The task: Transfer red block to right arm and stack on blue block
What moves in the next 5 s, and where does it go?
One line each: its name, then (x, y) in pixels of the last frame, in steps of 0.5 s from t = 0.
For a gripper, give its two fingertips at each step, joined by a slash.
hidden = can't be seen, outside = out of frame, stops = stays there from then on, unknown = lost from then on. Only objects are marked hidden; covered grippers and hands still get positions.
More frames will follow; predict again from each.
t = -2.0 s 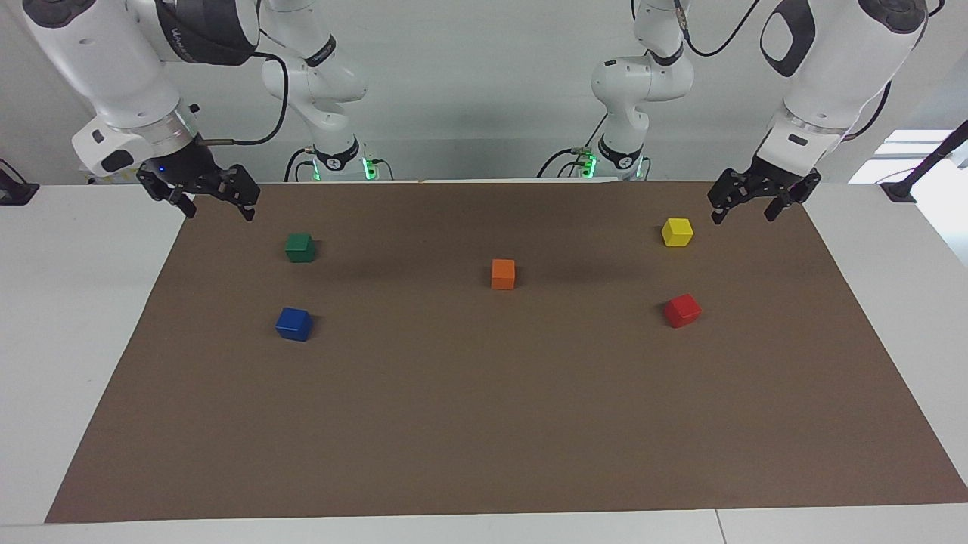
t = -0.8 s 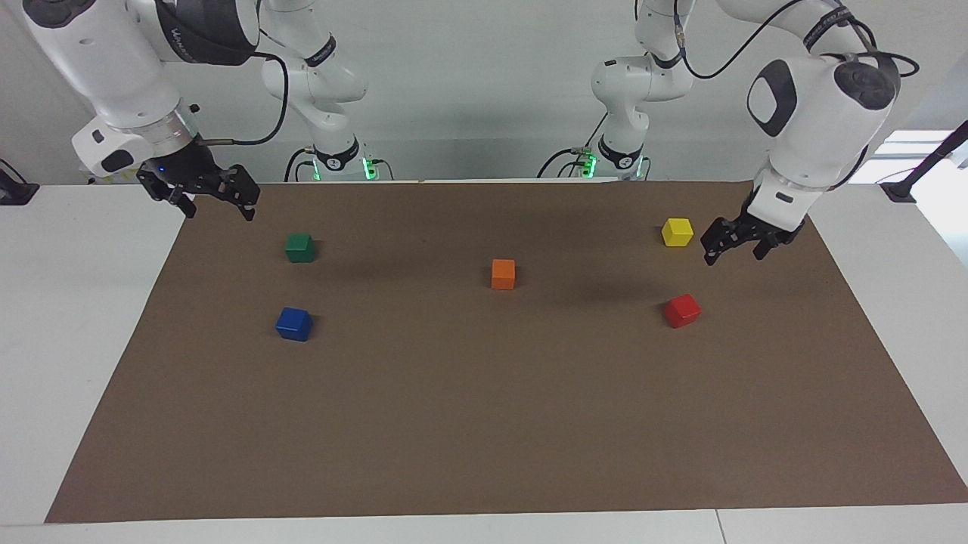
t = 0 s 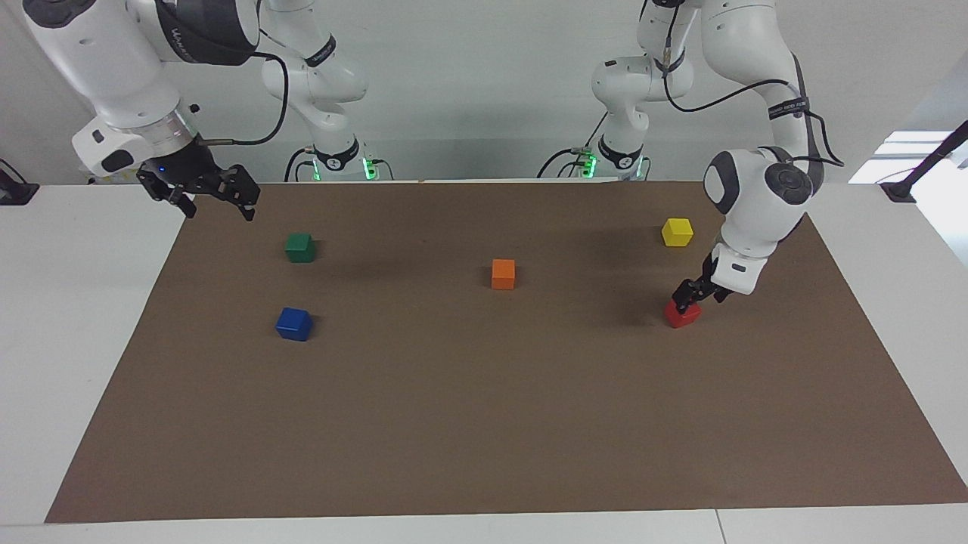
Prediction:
red block: (682, 311) (682, 311) (682, 311) (686, 308) (644, 276) (558, 209) (516, 180) (497, 184) (496, 199) (494, 208) (492, 207)
robot's left gripper: (682, 311)/(718, 299) (674, 313)/(709, 301) (663, 317)/(696, 307) (675, 313)/(694, 305) (647, 289)/(656, 272) (551, 222)/(558, 203) (511, 188)/(510, 165) (495, 198)/(489, 175) (499, 215)/(491, 192) (496, 222)/(486, 201) (497, 221)/(487, 199)
robot's right gripper: (194, 213)/(248, 216) (193, 212)/(248, 215) (242, 229)/(284, 214) (332, 248)/(346, 217) (396, 236)/(382, 206) (448, 224)/(420, 200) (494, 213)/(461, 189) (510, 218)/(479, 194) (508, 219)/(477, 195) (507, 224)/(476, 200) (509, 224)/(492, 209)

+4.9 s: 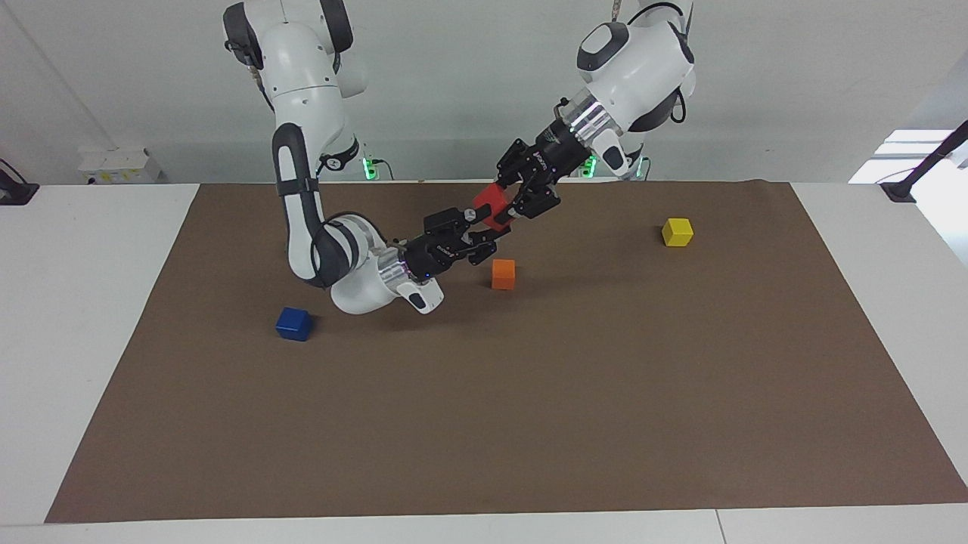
red block: (492, 207) (493, 208) (453, 233) (390, 262) (298, 293) (274, 309) (278, 316) stops
robot's left gripper: (497, 221)/(487, 200) (501, 223)/(488, 197) (537, 228)/(518, 191) (596, 249)/(581, 217) (640, 266)/(639, 239) (658, 268)/(684, 248) (690, 245)/(732, 234) (693, 240)/(737, 230) (707, 228)/(755, 220) (703, 230)/(751, 224) (696, 223)/(744, 218)
robot's right gripper: (508, 224)/(491, 209) (510, 226)/(493, 211) (489, 240)/(476, 226) (380, 280)/(387, 271) (275, 303)/(298, 303) (242, 315)/(270, 318) (263, 324)/(289, 328) stops

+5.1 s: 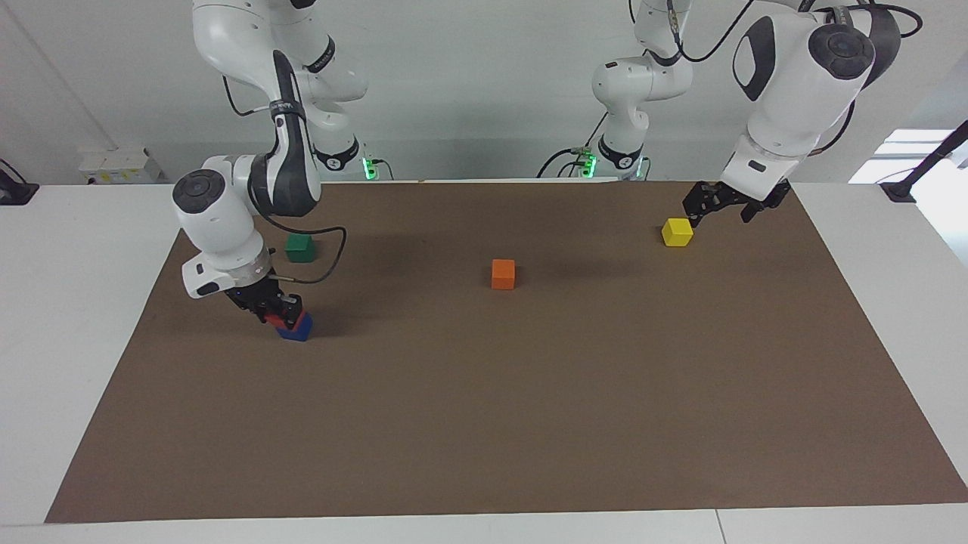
robot's left gripper: (695, 223)/(744, 218) (696, 222)/(746, 219) (691, 222)/(741, 219) (696, 216)/(747, 213) (702, 214)/(753, 210) (707, 218)/(757, 214) stops
robot's right gripper: (266, 320)/(290, 326) (266, 319)/(290, 325) (262, 316)/(296, 324) (263, 311)/(306, 319) (249, 255)/(296, 263) (208, 171)/(261, 176) (188, 178)/(242, 182) (182, 181)/(236, 186) (166, 191)/(220, 197) stops

